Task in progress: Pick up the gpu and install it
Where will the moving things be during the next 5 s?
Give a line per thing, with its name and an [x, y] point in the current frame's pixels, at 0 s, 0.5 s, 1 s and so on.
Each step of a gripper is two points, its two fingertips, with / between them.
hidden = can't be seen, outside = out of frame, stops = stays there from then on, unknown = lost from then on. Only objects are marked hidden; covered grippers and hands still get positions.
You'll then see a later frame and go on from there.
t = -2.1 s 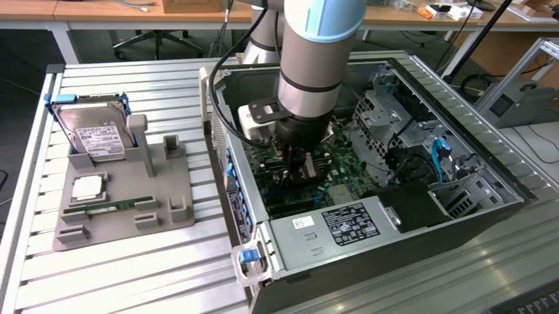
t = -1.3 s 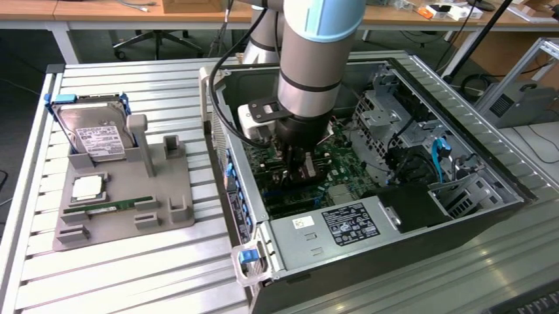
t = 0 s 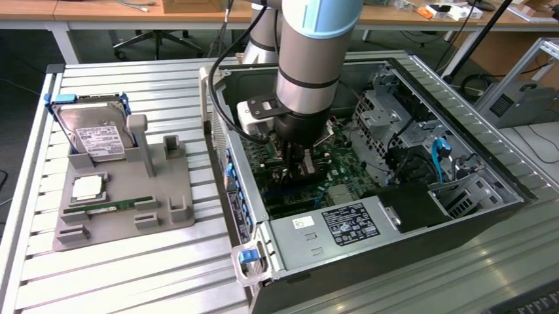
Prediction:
gripper: [288, 169]/[291, 177] [287, 169]/[291, 177] [287, 169]/[290, 177] [286, 170]/[289, 178] [285, 171]/[288, 178] [285, 171]/[288, 178] [285, 169]/[289, 180] [285, 167]/[289, 178] [286, 161]/[291, 172] [288, 159]/[291, 166] [295, 161]/[295, 161]

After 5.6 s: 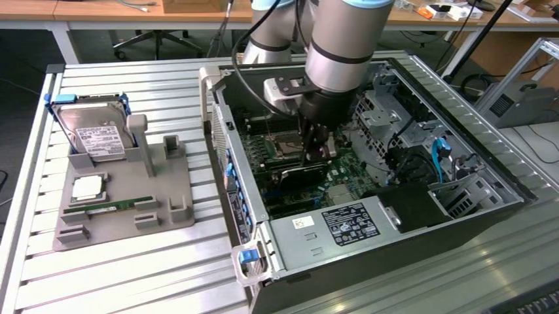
gripper: [308, 159]/[308, 160] [317, 158]/[317, 158] [317, 158]/[317, 158] [314, 159]/[314, 159] [312, 159]/[312, 159] [294, 163]/[294, 163] [284, 165]/[284, 166] stops

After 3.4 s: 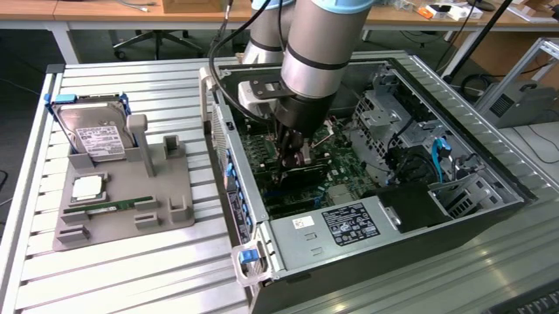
gripper: [282, 166]/[282, 166] [282, 167]/[282, 167] [282, 167]/[282, 168] [281, 168]/[282, 168] [281, 169]/[281, 169] [278, 170]/[278, 170] [277, 170]/[277, 170] [277, 169]/[277, 170] [277, 166]/[277, 166] [265, 166]/[266, 166] [250, 168]/[250, 169]

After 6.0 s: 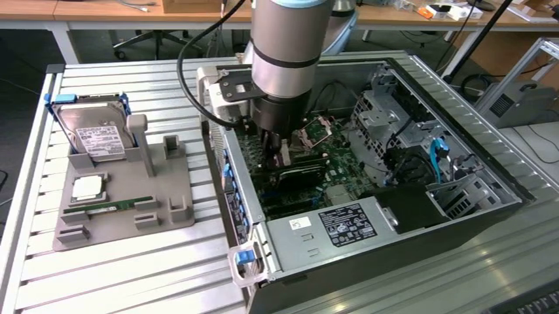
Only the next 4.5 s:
gripper: [268, 167]/[268, 167] [274, 167]/[274, 168] [274, 168]/[274, 169] [274, 169]/[274, 170] [274, 171]/[274, 171] [274, 172]/[274, 173] [274, 172]/[274, 173] [278, 170]/[278, 170] [288, 167]/[288, 167] [300, 165]/[300, 165]

